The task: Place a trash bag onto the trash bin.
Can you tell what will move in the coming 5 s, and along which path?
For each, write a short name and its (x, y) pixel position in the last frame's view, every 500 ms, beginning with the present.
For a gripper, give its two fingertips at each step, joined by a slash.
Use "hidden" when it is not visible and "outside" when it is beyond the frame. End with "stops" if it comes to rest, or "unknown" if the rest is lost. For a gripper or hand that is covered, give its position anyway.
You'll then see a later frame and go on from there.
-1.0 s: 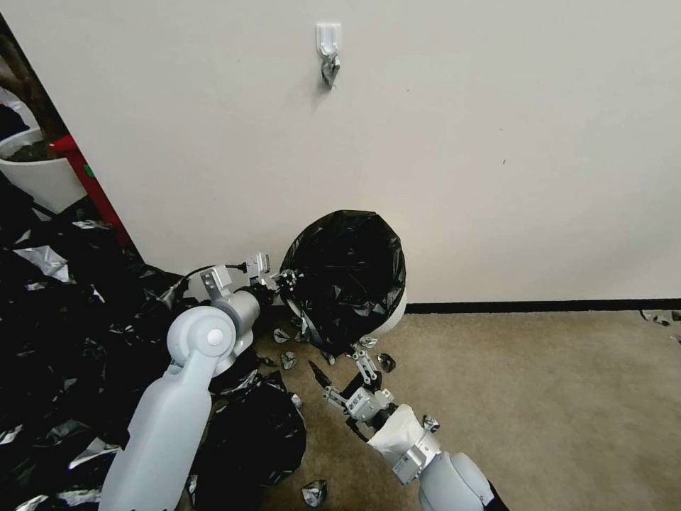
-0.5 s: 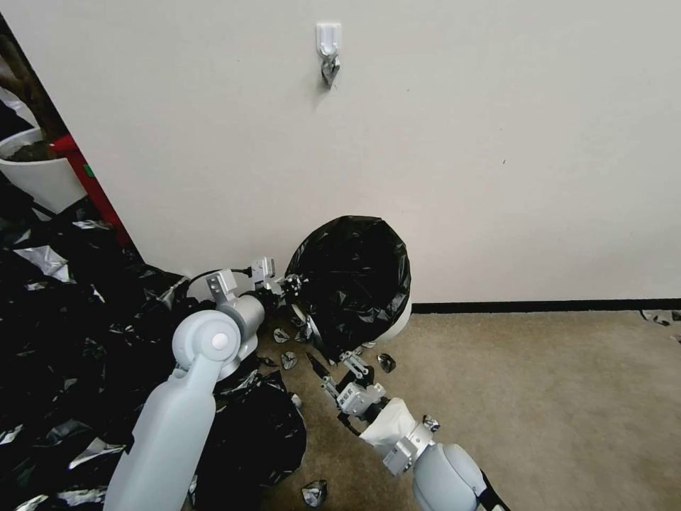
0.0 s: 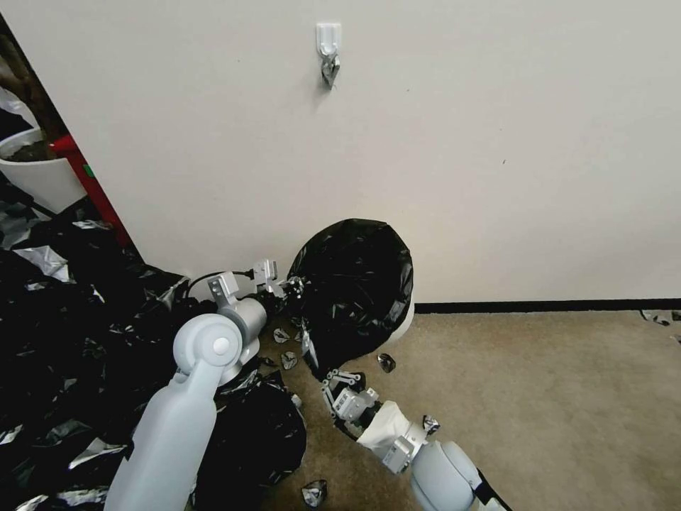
black trash bag: (352, 293) (356, 303) (351, 290) (343, 285) (360, 316) (371, 329) (383, 342) (392, 354) (393, 360) (400, 362) (401, 368)
white trash bin: (355, 287) (359, 298) (353, 284) (344, 282) (361, 313) (372, 327) (383, 342) (392, 354) (393, 359) (400, 362) (401, 367)
robot's left gripper: (308, 274)/(309, 274) (314, 287)/(314, 287) (308, 275)/(309, 274) (300, 269)/(301, 269) (315, 297)/(316, 297) (319, 299)/(320, 299) (342, 312)/(343, 312) (342, 313)/(343, 313) (347, 315)/(348, 315) (350, 314)/(351, 315) (354, 320)/(355, 320)
robot's right gripper: (306, 359)/(306, 359) (339, 360)/(339, 360) (348, 360)/(343, 368) (364, 362)/(352, 398) (347, 305)/(332, 319) (362, 311)/(362, 311) (366, 324)/(366, 324) (400, 326)/(400, 326) (379, 337)/(379, 337) (386, 351)/(386, 351) (378, 354)/(378, 354)

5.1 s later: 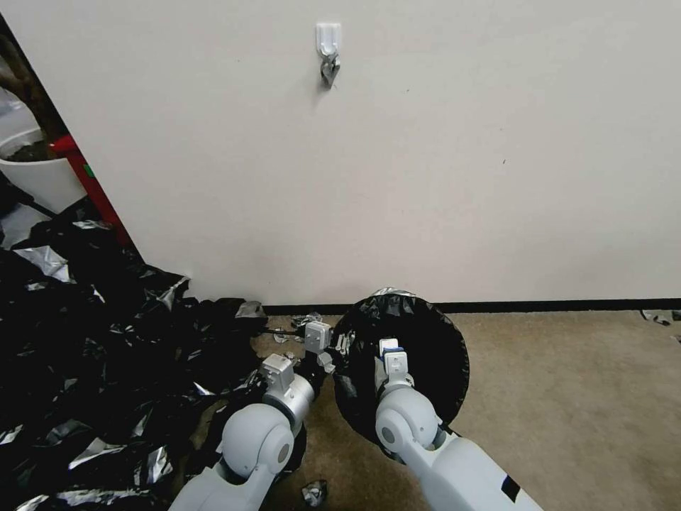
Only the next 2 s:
black trash bag: (401, 369) (388, 358) (380, 367) (372, 376) (366, 383)
white trash bin: (401, 368) (388, 358) (380, 365) (372, 373) (366, 379)
robot's left gripper: (354, 319)/(355, 319) (340, 319)/(341, 320) (315, 355)/(316, 355) (305, 364)/(324, 361) (226, 264)/(271, 267)
robot's right gripper: (379, 353)/(379, 353) (384, 334)/(364, 337) (463, 270)/(407, 269) (454, 280)/(400, 279) (502, 286)/(446, 281)

